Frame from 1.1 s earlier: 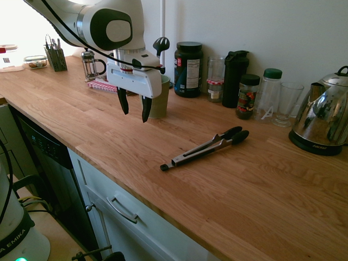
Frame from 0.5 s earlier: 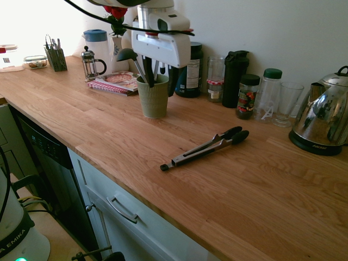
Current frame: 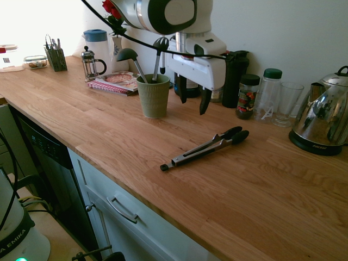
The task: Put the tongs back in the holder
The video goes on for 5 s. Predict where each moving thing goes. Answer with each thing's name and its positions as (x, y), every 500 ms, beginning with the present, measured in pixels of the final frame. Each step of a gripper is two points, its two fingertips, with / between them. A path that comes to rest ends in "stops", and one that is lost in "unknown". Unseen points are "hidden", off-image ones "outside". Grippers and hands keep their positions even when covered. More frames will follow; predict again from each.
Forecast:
metal tongs with black tips: (209, 147) (209, 147) (209, 147) (209, 147) (209, 147) (208, 145) (208, 127) (197, 84) (179, 30) (164, 30) (159, 52)
gripper: (206, 114)/(189, 104) (224, 133)/(207, 122) (224, 138)/(208, 127) (223, 139)/(206, 127) (219, 142)/(208, 135) (218, 140)/(213, 137) (217, 130)/(217, 129) (205, 53)/(205, 53) outside (157, 22)/(157, 22) (152, 40)/(152, 40)

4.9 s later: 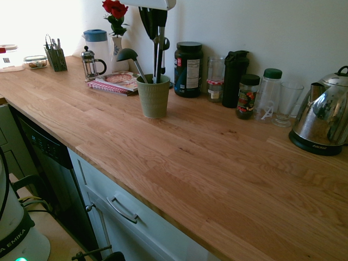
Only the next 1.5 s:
metal tongs with black tips: (159, 49) (156, 68) (157, 65) (163, 64)
gripper: (153, 38)/(153, 38) (150, 58)/(150, 58) (148, 58)/(147, 58) (148, 24)/(136, 22)

